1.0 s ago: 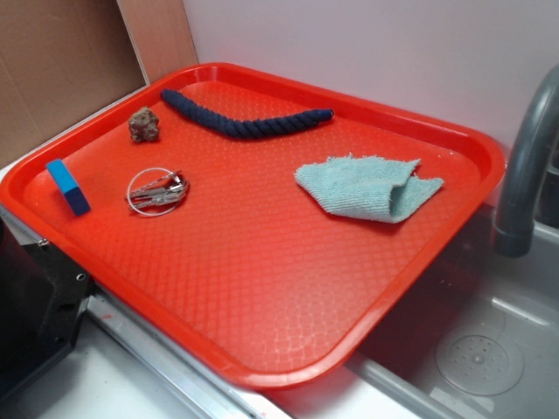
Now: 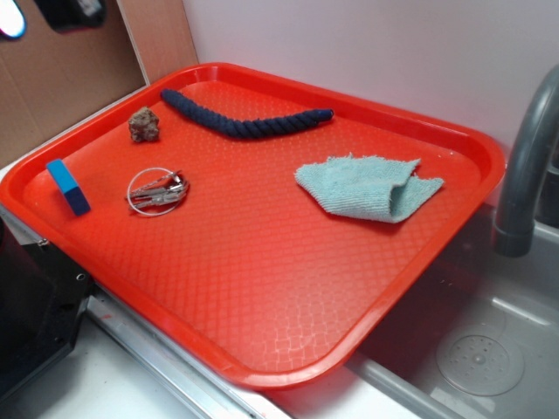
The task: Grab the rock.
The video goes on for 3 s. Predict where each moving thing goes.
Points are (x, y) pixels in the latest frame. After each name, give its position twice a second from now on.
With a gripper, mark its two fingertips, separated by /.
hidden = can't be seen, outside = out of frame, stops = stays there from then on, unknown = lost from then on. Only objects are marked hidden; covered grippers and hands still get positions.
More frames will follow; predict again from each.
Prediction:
brown rock: (144, 125) (144, 125) (144, 125) (145, 125) (146, 118) (148, 92) (154, 55)
robot's right gripper: (20, 35)/(85, 25) (68, 73)/(130, 58) (104, 104)/(161, 95) (123, 129)/(176, 124) (132, 130)/(169, 127) (139, 102)/(181, 100) (150, 49)/(194, 45)

